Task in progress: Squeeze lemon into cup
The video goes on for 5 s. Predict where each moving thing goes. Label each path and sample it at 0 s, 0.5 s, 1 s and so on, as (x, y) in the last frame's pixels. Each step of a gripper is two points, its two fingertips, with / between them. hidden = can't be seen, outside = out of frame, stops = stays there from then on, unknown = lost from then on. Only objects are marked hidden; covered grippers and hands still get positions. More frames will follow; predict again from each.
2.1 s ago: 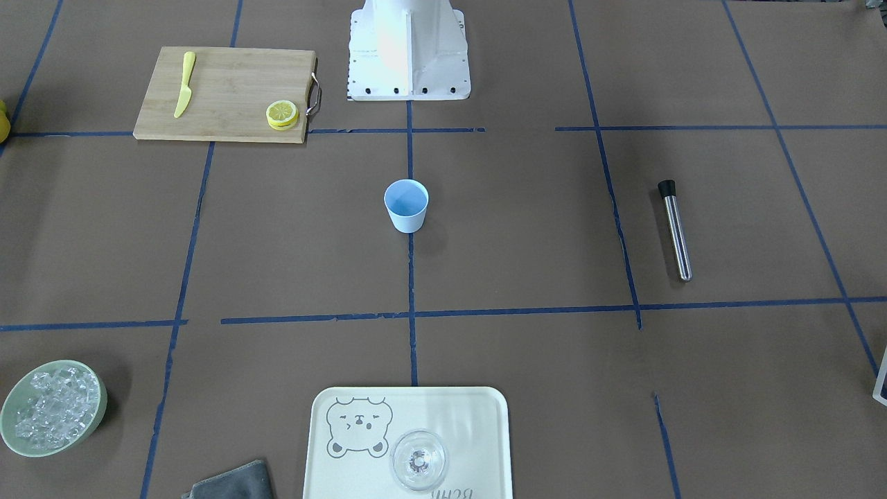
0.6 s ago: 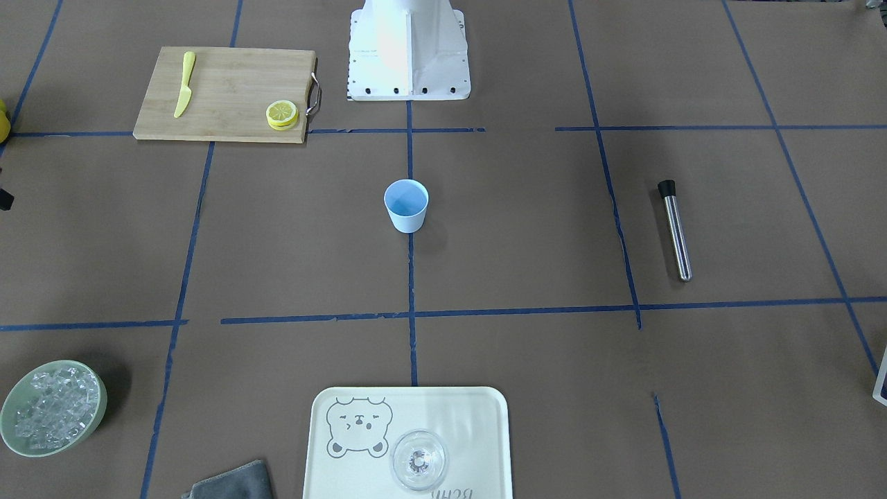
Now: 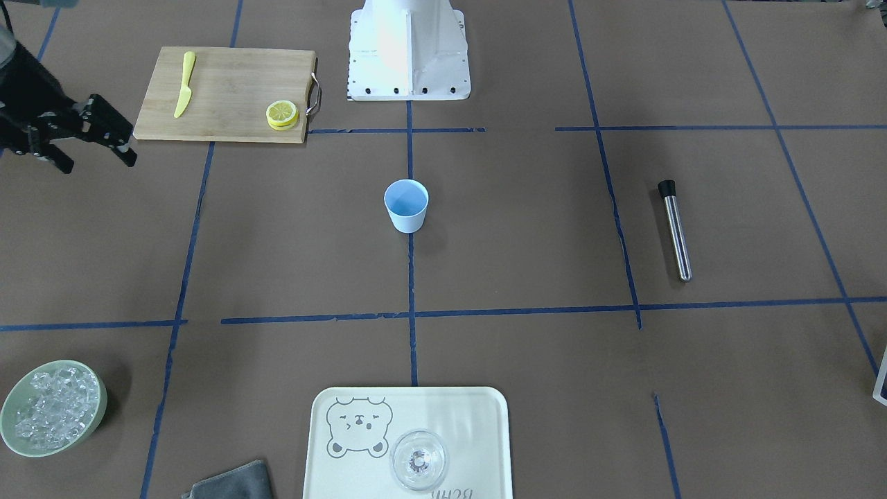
lemon slice: (283, 115) (283, 115) (283, 115) (283, 115) (283, 115) (283, 115) (283, 115) (283, 115) (283, 115) (257, 116) (233, 118)
robot's right gripper: (134, 163)/(74, 169) (239, 133)/(186, 134) (289, 109)/(242, 109) (300, 126)/(256, 125) (303, 123)/(260, 123) (302, 119)/(259, 119) (303, 119)/(261, 118) (299, 119)/(267, 118) (296, 118)/(269, 118) (290, 113)/(269, 113) (288, 110)/(267, 110)

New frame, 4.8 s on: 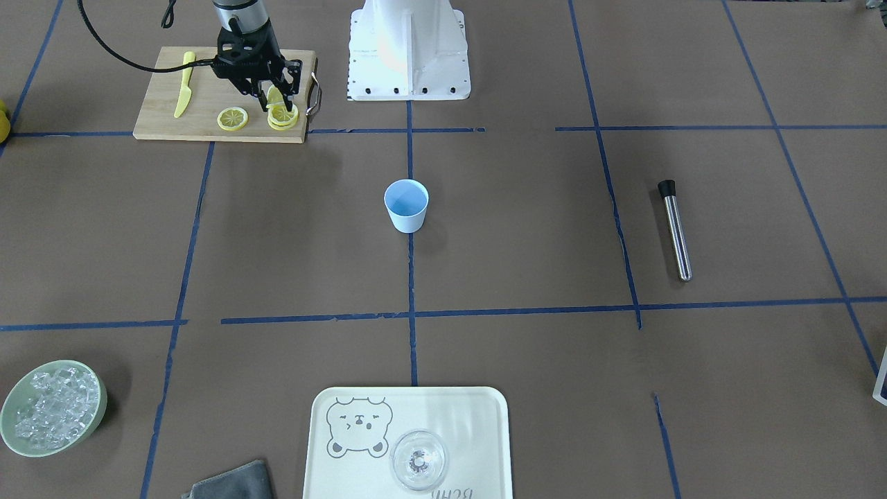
lemon slice: (276, 100) (277, 104) (322, 125) (367, 154) (407, 189) (409, 191) (405, 188) (403, 194) (406, 209) stops
robot's left gripper: outside outside outside outside outside outside outside outside outside outside outside/(883, 198)
robot's right gripper: (288, 110)/(267, 110) (289, 113)/(268, 113) (329, 132)/(307, 132) (389, 166)/(364, 164) (426, 203)/(402, 200) (424, 209)/(399, 206) (417, 196)/(392, 192) (415, 196)/(388, 192) (425, 194)/(380, 187) (411, 190)/(361, 184) (300, 210)/(243, 209)

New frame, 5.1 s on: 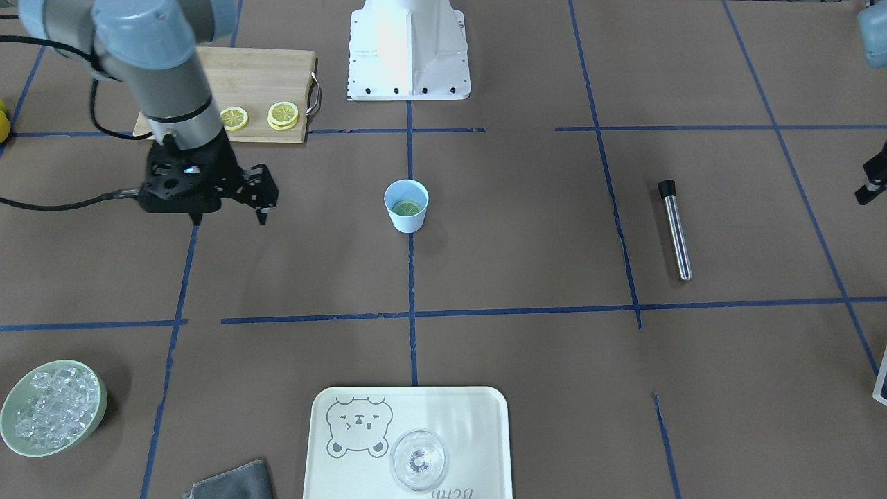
steel muddler with black tip: (676, 230) (676, 230) (676, 230) (676, 230) (676, 230) (676, 230) (677, 230) (679, 230) (680, 230) (675, 244) (669, 258)
robot's left gripper: outside/(857, 202) (801, 220)/(748, 211) (763, 223)/(713, 214) (744, 232)/(697, 224) (721, 245)/(676, 238) (705, 251)/(661, 245) (696, 250)/(654, 244) (692, 252)/(659, 247) (680, 252)/(667, 250) (678, 250)/(665, 248) (672, 275)/(657, 272)
robot's right gripper: (267, 220)/(208, 220) (122, 246)/(53, 254) outside outside outside outside stops

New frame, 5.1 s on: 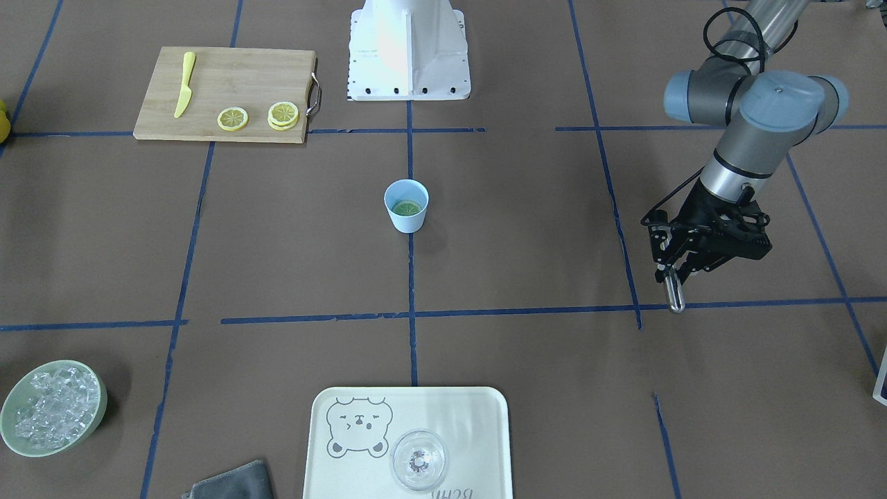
steel muddler with black tip: (668, 261) (644, 281) (620, 302) (586, 304) (524, 250) (483, 216) (456, 198) (434, 184) (422, 180) (412, 177) (404, 175)
robot's left gripper: (670, 283)/(655, 279) (673, 319)/(654, 315) (660, 347)/(637, 339) (591, 326)/(568, 316) (538, 266)/(515, 257) (496, 230)/(475, 221) (454, 199)/(436, 189) (441, 191)/(423, 182) (440, 183)/(422, 176) (414, 176)/(396, 169) (411, 181)/(393, 175)

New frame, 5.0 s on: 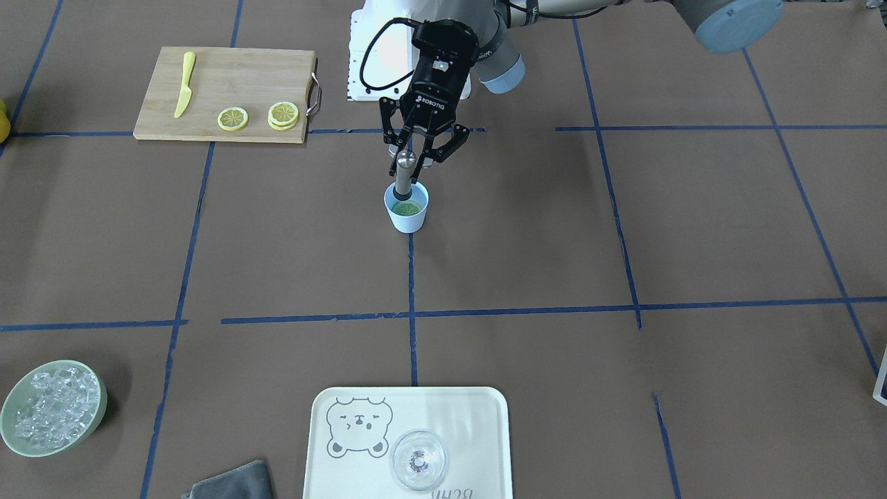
steel muddler with black tip: (403, 175) (407, 187) (407, 192) (405, 196) (403, 200) (394, 183) (379, 153) (425, 176) (475, 203) (532, 179) (578, 170)
robot's left gripper: (411, 181)/(393, 174) (414, 192)/(397, 186) (411, 195)/(394, 189) (409, 202)/(393, 197) (407, 208)/(391, 203) (398, 198)/(381, 191) (383, 158)/(365, 149) (398, 171)/(379, 161) (462, 216)/(443, 206) (545, 197)/(525, 186) (577, 174)/(561, 163)

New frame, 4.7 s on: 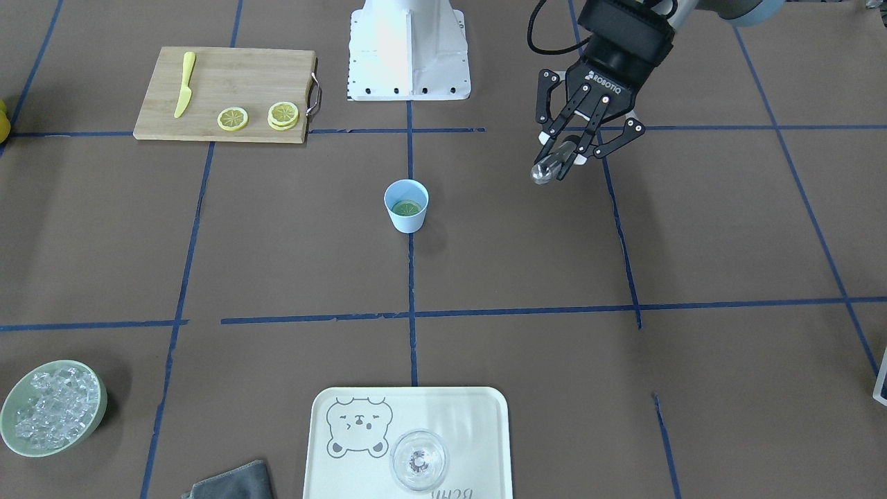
steel muddler with black tip: (554, 162) (592, 175) (630, 188) (668, 201) (672, 209) (675, 218) (669, 223) (664, 228) (658, 233) stops
robot's left gripper: (556, 181)/(538, 170) (606, 180)/(589, 170) (648, 199)/(631, 194) (668, 223)/(653, 221) (685, 232)/(670, 233) (680, 238)/(665, 239) (665, 248)/(650, 248) (667, 249)/(652, 249) (687, 245)/(640, 246) (722, 256)/(670, 255) (837, 260)/(778, 249)

